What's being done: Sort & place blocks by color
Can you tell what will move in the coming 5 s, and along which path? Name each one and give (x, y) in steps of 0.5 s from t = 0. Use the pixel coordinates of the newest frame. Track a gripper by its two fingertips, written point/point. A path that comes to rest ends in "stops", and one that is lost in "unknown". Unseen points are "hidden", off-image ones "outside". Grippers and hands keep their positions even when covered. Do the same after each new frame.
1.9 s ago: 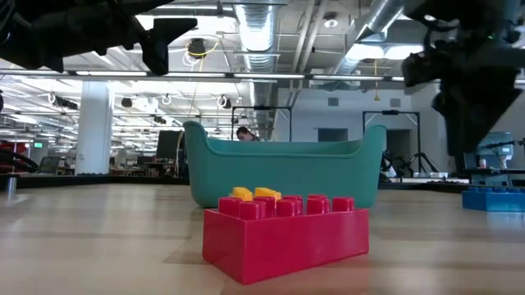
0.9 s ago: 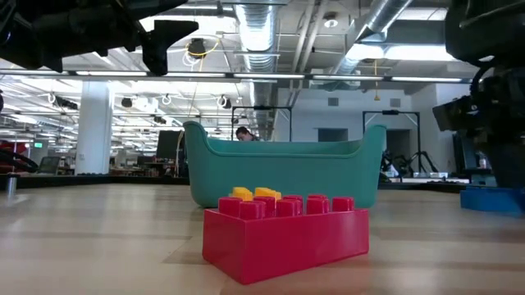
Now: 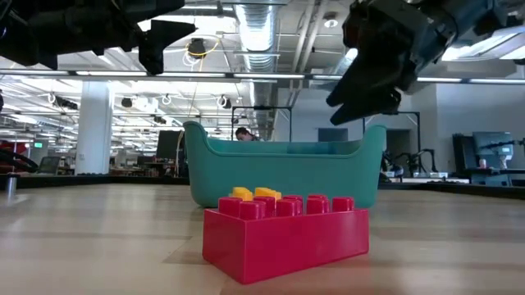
red toy brick: (285, 237) (285, 237) (285, 237) (285, 237) (285, 237) (322, 230) (322, 230) (267, 152) (212, 74) (170, 17) (156, 2)
yellow toy brick: (256, 208) (256, 208) (256, 208) (256, 208) (256, 208) (283, 202) stops
robot's left gripper: (194, 24)/(185, 3) (194, 24)/(185, 3) (194, 24)/(185, 3) (194, 25)/(185, 3) (194, 24)/(185, 2) outside outside outside outside outside outside
robot's right gripper: (327, 105)/(332, 123) (305, 8)/(303, 57) (290, 41)/(284, 85) (309, 92)/(292, 136) (307, 141)/(287, 175) (337, 200)/(307, 208) (368, 237)/(334, 229) (372, 291)/(346, 261) (320, 110)/(316, 130) outside/(164, 25) outside

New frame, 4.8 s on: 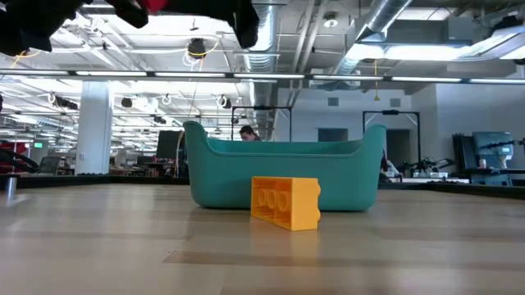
robot's right gripper: outside outside outside outside outside outside outside (149, 31)/(195, 63) outside/(292, 23) outside outside

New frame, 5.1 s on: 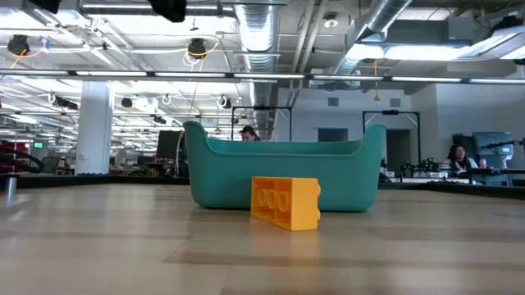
yellow toy brick: (285, 202) (285, 202) (285, 202) (272, 203) (269, 158) (266, 113) (263, 67) (259, 114) hidden hidden hidden
robot's left gripper: outside outside (308, 67)/(268, 59) (302, 204)/(257, 222) (270, 215)/(247, 223) (281, 30)/(271, 27) (275, 65)/(272, 62) (267, 111)/(268, 107) (270, 79)/(271, 68) outside outside
robot's right gripper: outside outside outside outside outside outside outside outside outside outside (326, 1)/(326, 2)

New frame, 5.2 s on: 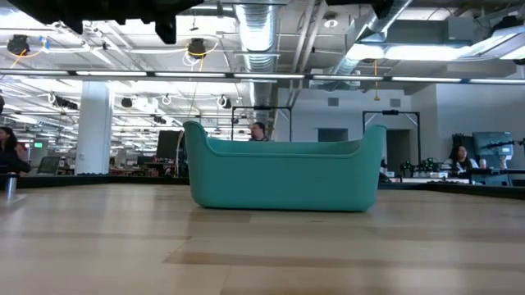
robot's left gripper: outside outside outside outside (155, 25)/(155, 24) (156, 35)/(156, 35) outside (114, 10)/(114, 10) (106, 41)/(106, 41) (129, 56)/(129, 56) (132, 59)/(132, 59)
robot's right gripper: (327, 3)/(327, 5) (368, 37)/(368, 38) (403, 32)/(403, 32) (424, 25)/(424, 25) (422, 47)/(422, 47) (415, 79)/(415, 79) stops

